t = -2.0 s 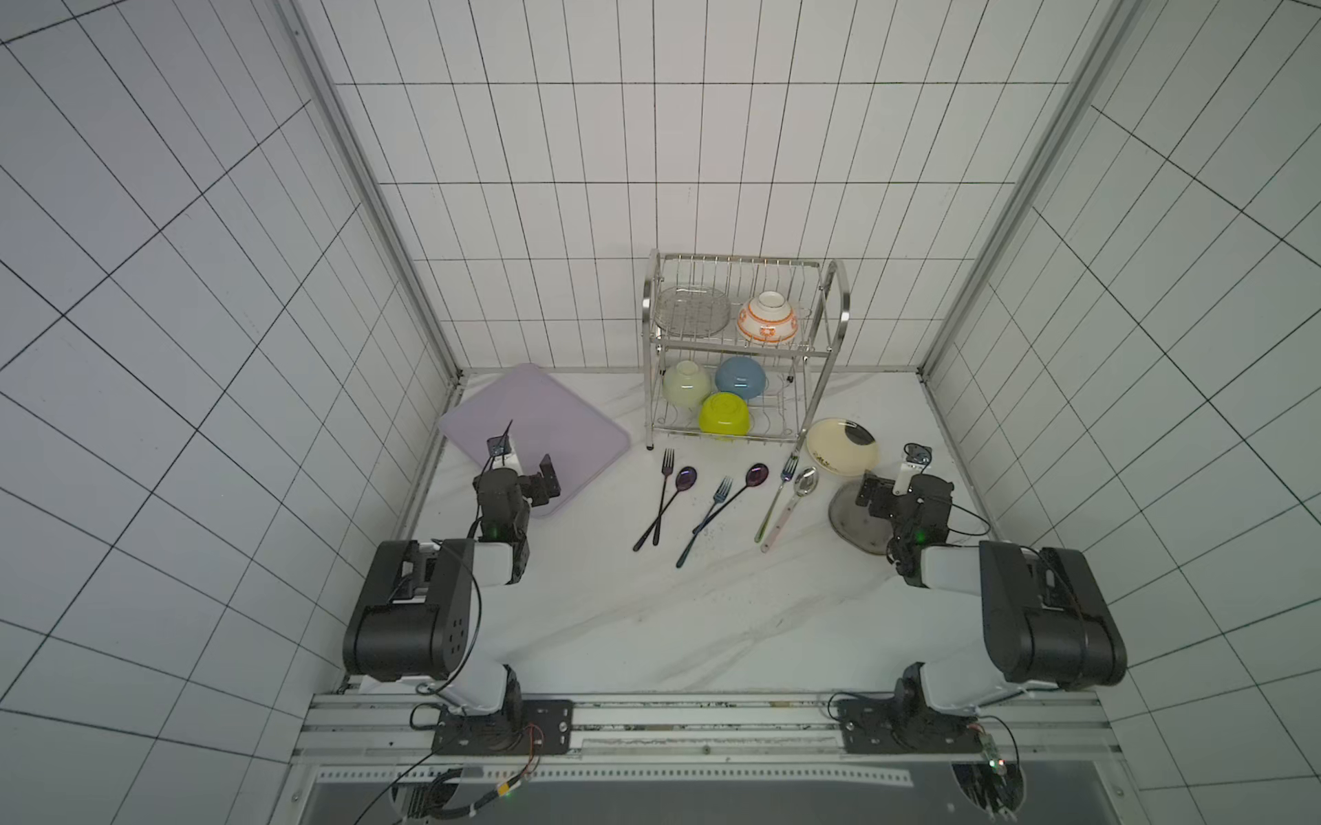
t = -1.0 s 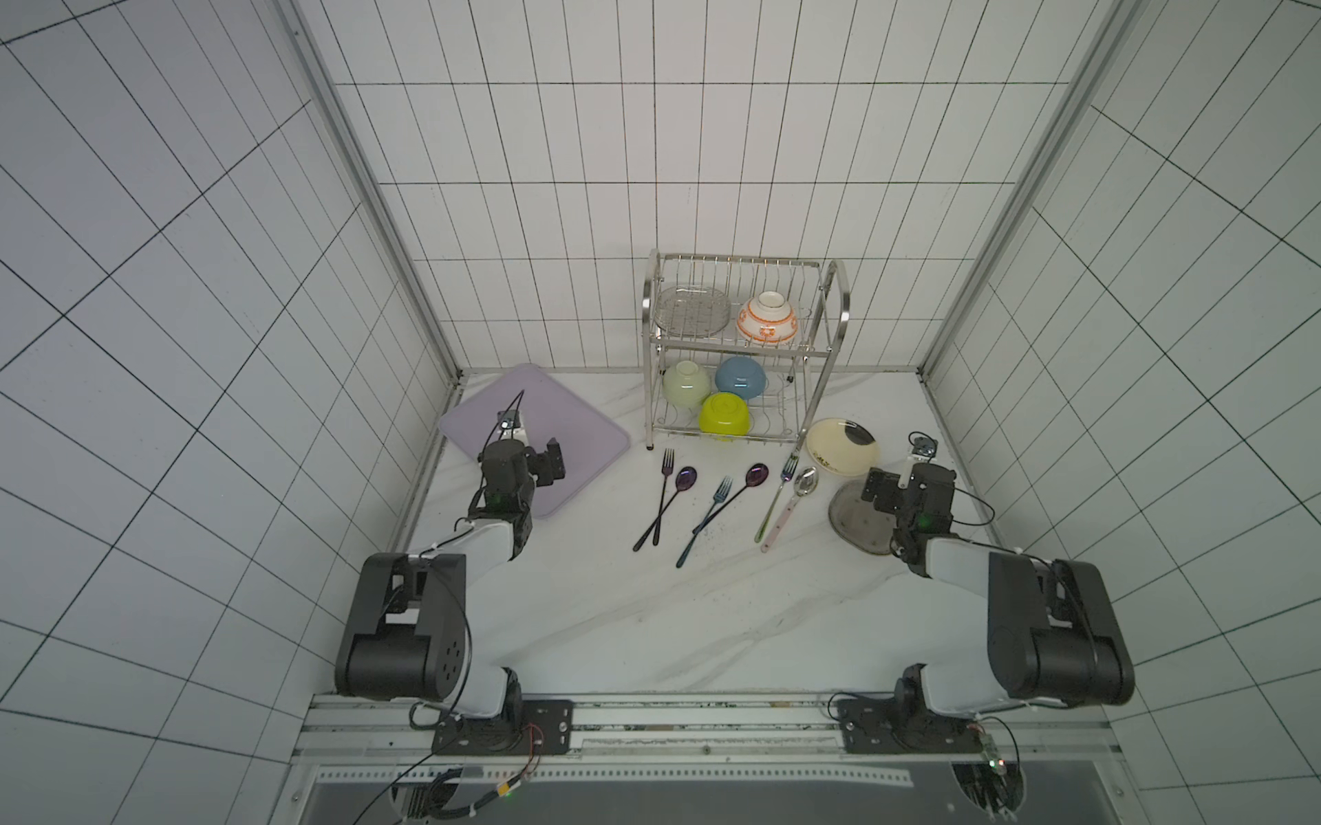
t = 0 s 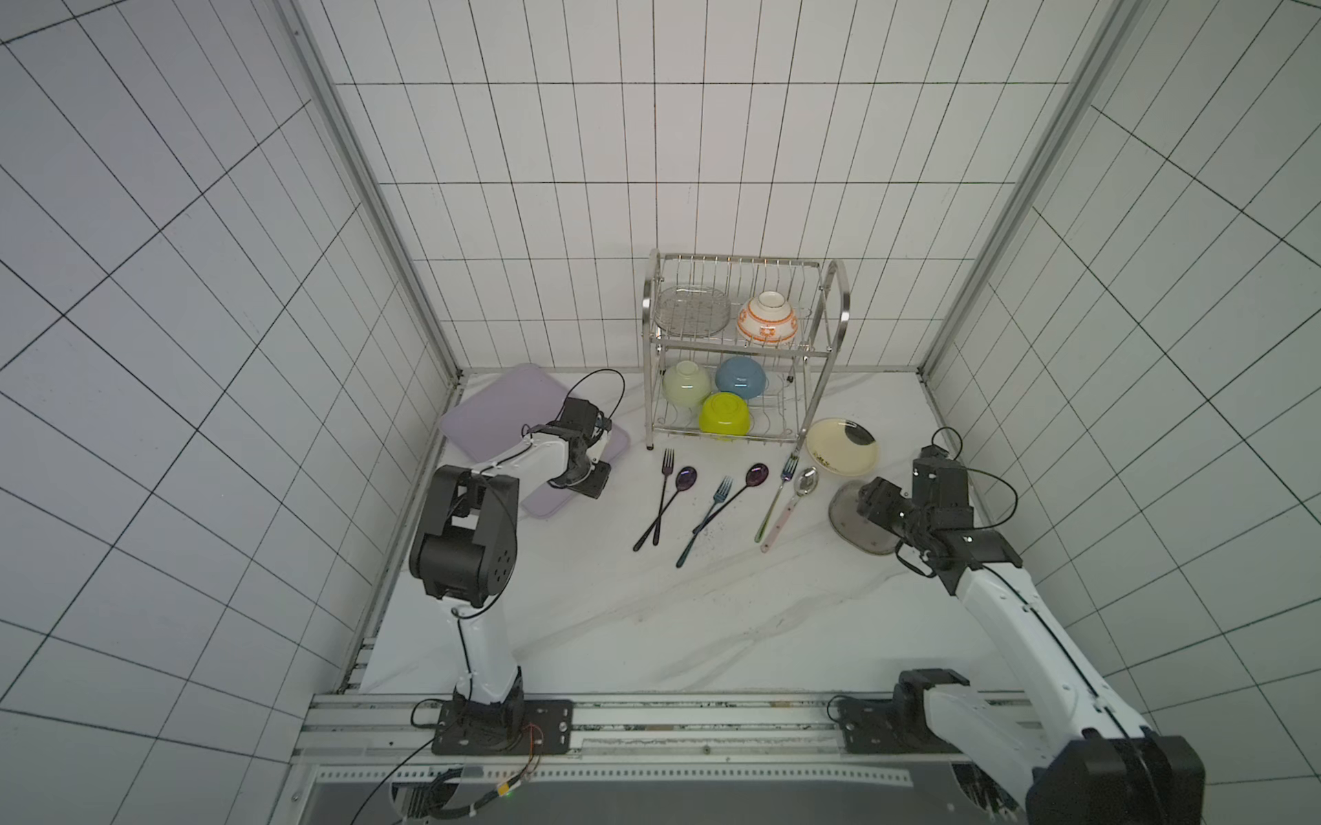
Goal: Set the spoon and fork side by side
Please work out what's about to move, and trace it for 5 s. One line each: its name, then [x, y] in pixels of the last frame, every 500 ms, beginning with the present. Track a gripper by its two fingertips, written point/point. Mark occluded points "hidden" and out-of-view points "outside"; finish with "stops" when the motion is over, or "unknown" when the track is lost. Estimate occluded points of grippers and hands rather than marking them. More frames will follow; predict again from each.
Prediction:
lavender tray: [535, 439] [533, 439] [503, 482] [509, 556] [514, 580] [517, 590] [518, 594] [518, 594] [531, 590] [617, 588] [687, 610]
robot's left gripper: [582, 481]/[601, 488] [577, 484]/[589, 487] [583, 503]/[585, 503] [618, 564]/[620, 564] [628, 596]/[630, 596] [583, 547]/[634, 536] [499, 567]/[554, 541] [496, 568]/[551, 542] [496, 567]/[551, 541] [500, 560]/[556, 537] [516, 551]/[573, 531]
robot's right gripper: [862, 490]/[891, 506] [865, 496]/[888, 509] [869, 503]/[882, 510] [842, 533]/[850, 537] [818, 556]/[829, 561] [775, 573]/[794, 580] [633, 559]/[654, 560] [622, 566]/[633, 568] [642, 563]/[643, 564] [723, 555]/[724, 555] [795, 587]/[796, 587]

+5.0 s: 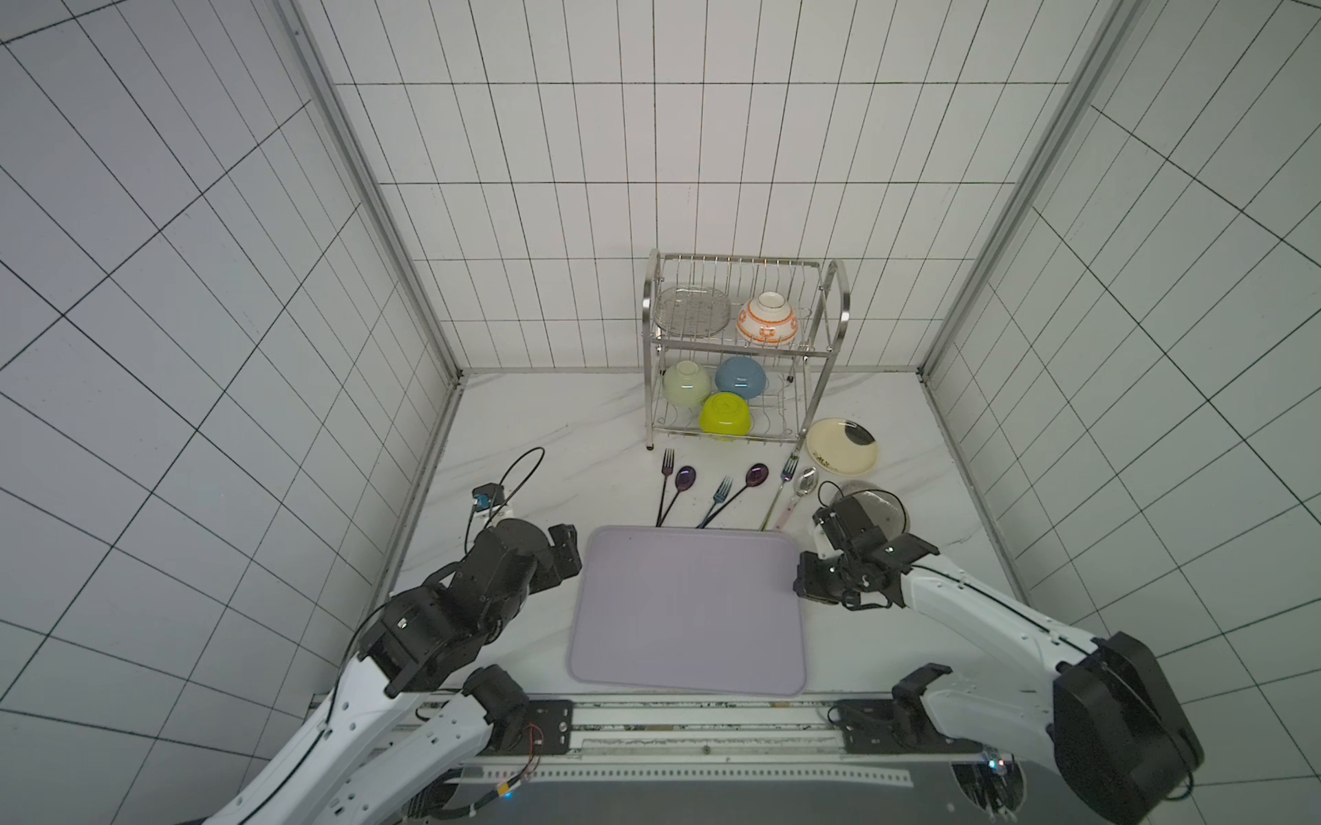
purple fork: [663, 495] [663, 495] [663, 495] [663, 495] [663, 495] [663, 495] [659, 497] [638, 497] [588, 487] [575, 473] [585, 526]
robot's left gripper: [516, 551]/[573, 531] [522, 550]/[578, 531] [523, 549]/[579, 530] [578, 529]/[628, 523] [631, 493]/[661, 490] [646, 491]/[668, 491] [658, 482]/[670, 483] [640, 481]/[642, 481] [579, 474]/[580, 474] [567, 446]/[569, 445] [620, 540]/[622, 539]
robot's right gripper: [795, 587]/[796, 587] [800, 584]/[801, 585] [793, 576]/[799, 577] [812, 547]/[833, 554] [834, 556]/[848, 562] [836, 563]/[846, 568] stops

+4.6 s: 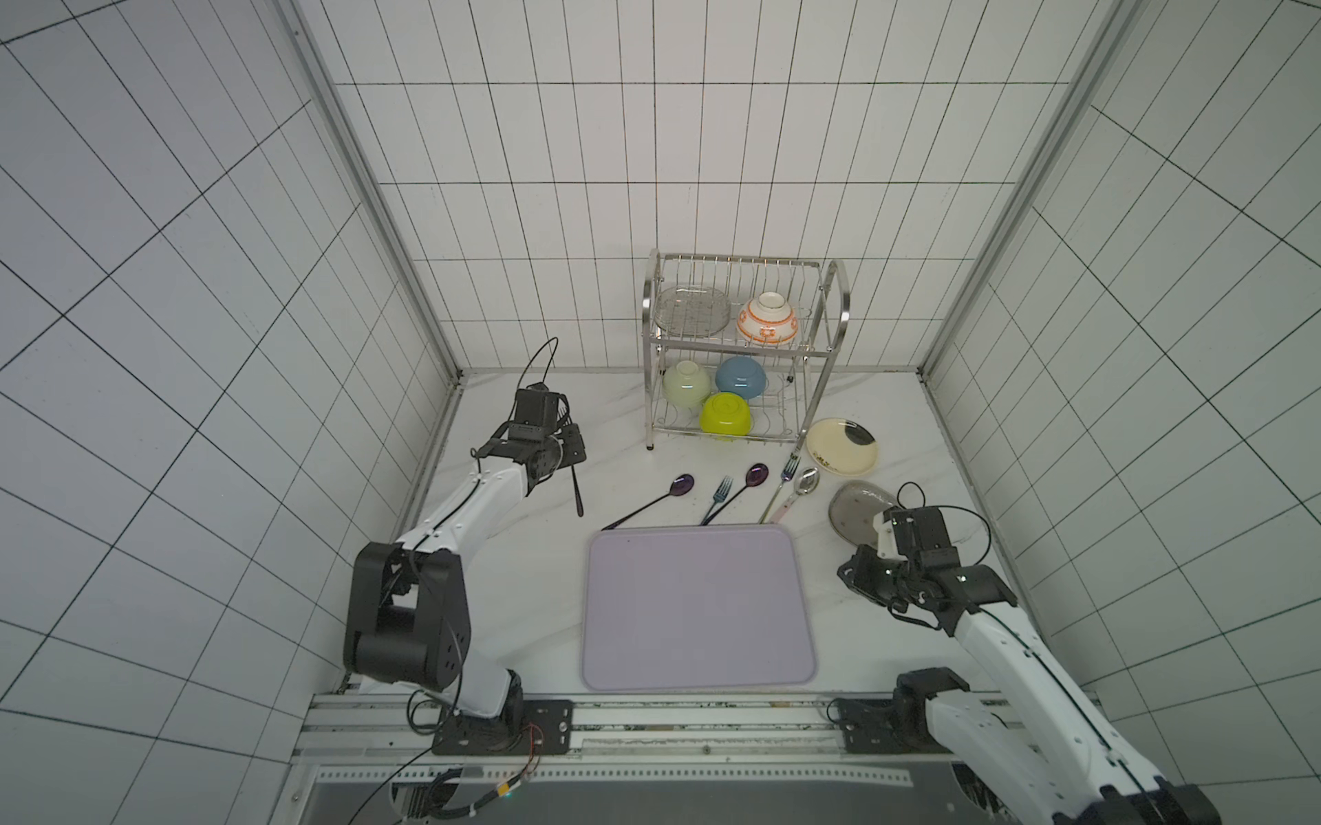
purple fork: [574, 470] [587, 539] [601, 608] stops
dark purple spoon: [650, 503] [650, 503] [650, 503] [650, 503] [650, 503] [650, 503] [650, 503] [650, 503] [649, 503] [637, 499] [588, 474]
robot's left gripper: [570, 447]/[572, 446] [622, 566]/[624, 566] [599, 590]/[602, 590] [594, 590]/[597, 590] [598, 596]/[600, 596] [591, 594]/[607, 594] [615, 503]/[651, 512] [648, 487]/[669, 501] [657, 496]/[663, 500] [651, 489]/[652, 490] [585, 456]/[586, 456]

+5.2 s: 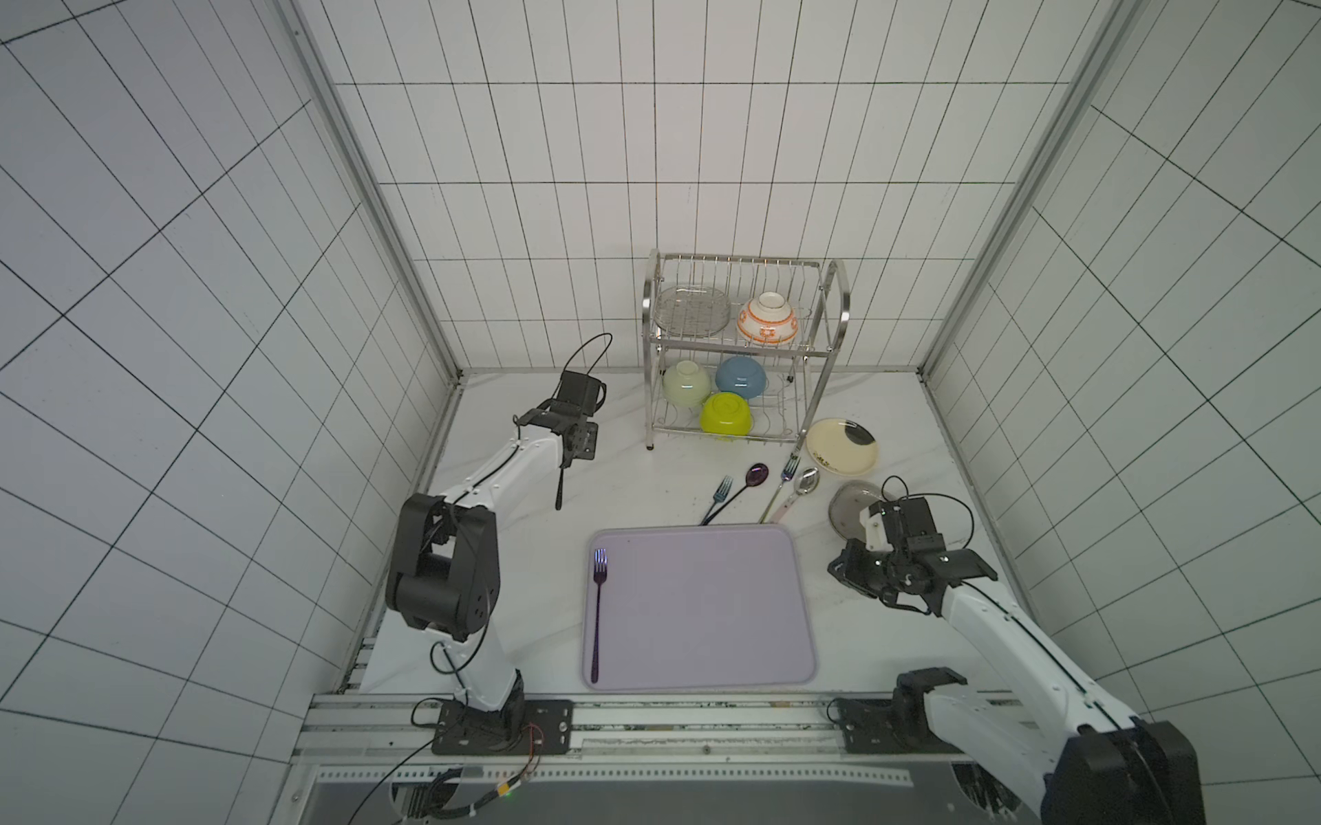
dark purple spoon: [564, 460] [617, 573] [617, 595] [618, 613] stops
robot's left gripper: [566, 440]/[568, 440] [617, 551]/[619, 551] [621, 590]/[623, 590] [617, 597]/[619, 597] [622, 601]/[623, 601] [615, 599]/[634, 599] [640, 503]/[673, 509] [691, 497]/[710, 507] [705, 504]/[717, 511] [710, 506]/[712, 507] [703, 492]/[705, 493]

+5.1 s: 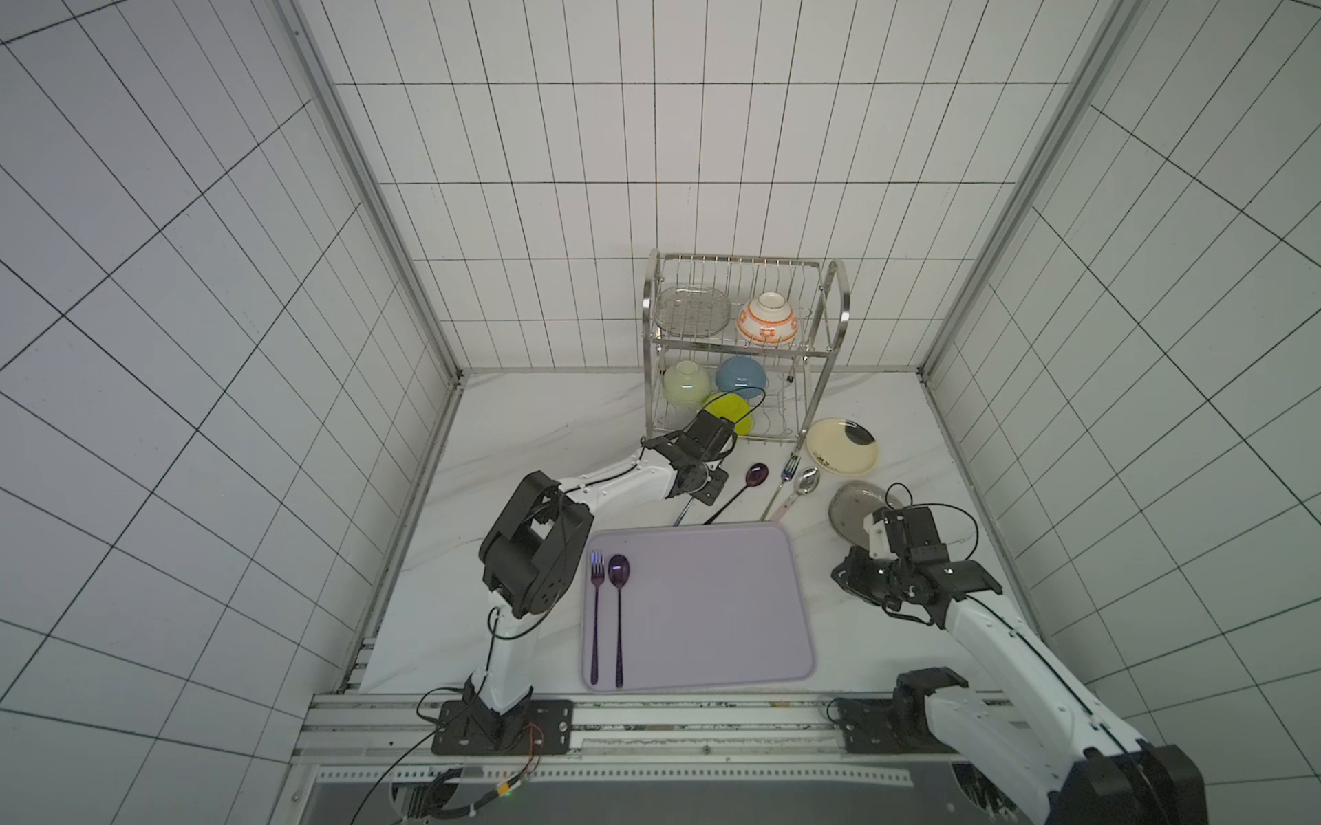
blue fork: [691, 497] [694, 491] [663, 580] [659, 619] [663, 608] [670, 607] stops
robot's left gripper: [706, 480]/[707, 481] [713, 468]/[715, 469] [666, 551]/[668, 552] [660, 596]/[662, 596] [665, 588]/[667, 588] [669, 590]/[671, 590] [674, 589]/[677, 589] [671, 595]/[684, 594] [678, 534]/[713, 540] [724, 484]/[749, 500] [733, 486]/[751, 499]

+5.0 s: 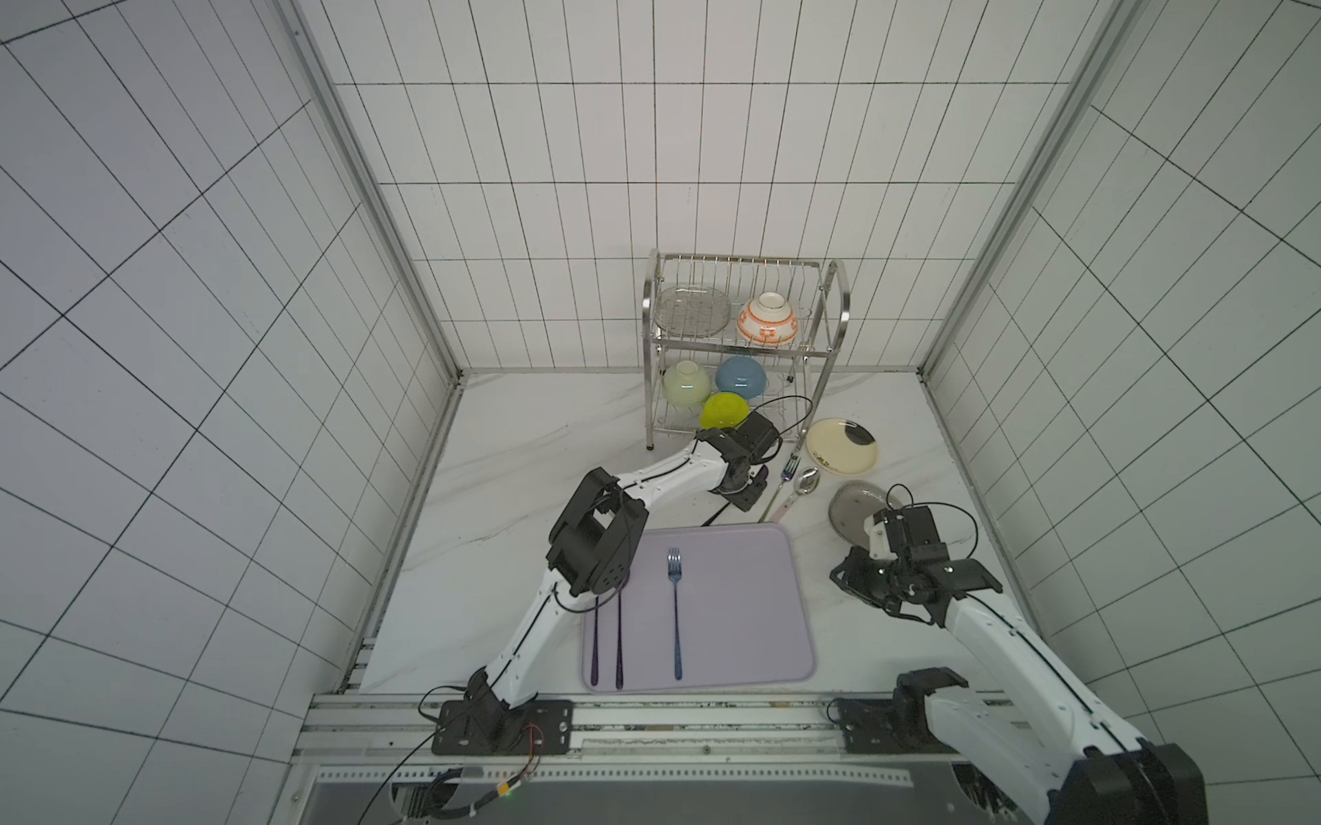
magenta spoon with dark handle: [733, 497] [733, 497] [739, 497] [733, 514] [727, 531] [720, 558] [716, 592] [713, 604] [709, 611] stops
robot's left gripper: [733, 486]/[751, 499] [732, 491]/[745, 501] [745, 494]/[746, 495] [740, 470]/[741, 471] [756, 463]/[757, 464] [718, 551]/[720, 551] [716, 574]/[718, 574] [712, 593]/[714, 592] [706, 598]/[708, 598] [702, 600]/[711, 599] [696, 571]/[723, 571]

